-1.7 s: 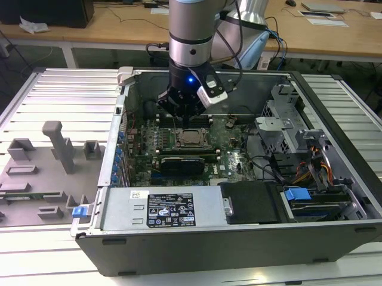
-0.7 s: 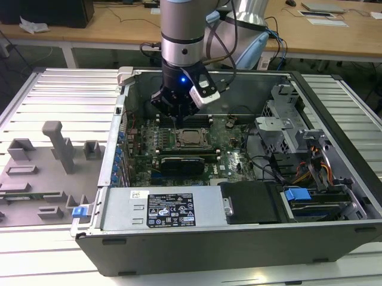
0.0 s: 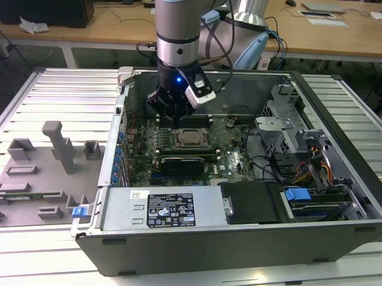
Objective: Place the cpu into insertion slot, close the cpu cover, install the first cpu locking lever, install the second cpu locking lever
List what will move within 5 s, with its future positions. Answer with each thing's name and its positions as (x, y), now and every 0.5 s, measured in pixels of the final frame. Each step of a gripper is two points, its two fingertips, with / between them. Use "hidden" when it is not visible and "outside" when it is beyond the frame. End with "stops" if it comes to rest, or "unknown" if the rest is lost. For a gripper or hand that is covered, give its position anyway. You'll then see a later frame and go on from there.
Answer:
metal CPU locking lever: (174, 122) (174, 122) (174, 122) (174, 122) (174, 122) (174, 122) (174, 122) (174, 122) (175, 122) (181, 122) (187, 123)
gripper: (176, 127)/(176, 127) (176, 125)/(176, 125) (175, 124)/(175, 124) (170, 124)/(170, 124) (169, 121)/(168, 121) (168, 115)/(167, 115) (167, 111)/(167, 111) (167, 112)/(167, 112) (169, 113)/(169, 113) (180, 113)/(179, 113) (189, 113)/(189, 113)

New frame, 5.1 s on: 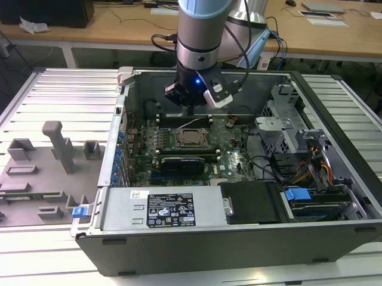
gripper: (190, 113)/(190, 114) (191, 114)/(190, 114) (192, 118)/(192, 118) (194, 119)/(193, 119) (194, 120)/(194, 120) (194, 120)/(194, 120) (194, 119)/(194, 119) (195, 120)/(195, 120) (195, 120)/(195, 120) stops

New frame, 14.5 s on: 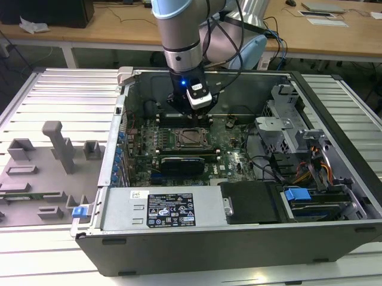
gripper: (197, 125)/(197, 125) (197, 125)/(197, 125) (195, 125)/(195, 125) (190, 126)/(190, 126) (190, 127)/(189, 127) (190, 128)/(189, 128) (190, 131)/(190, 131) (190, 134)/(190, 134) stops

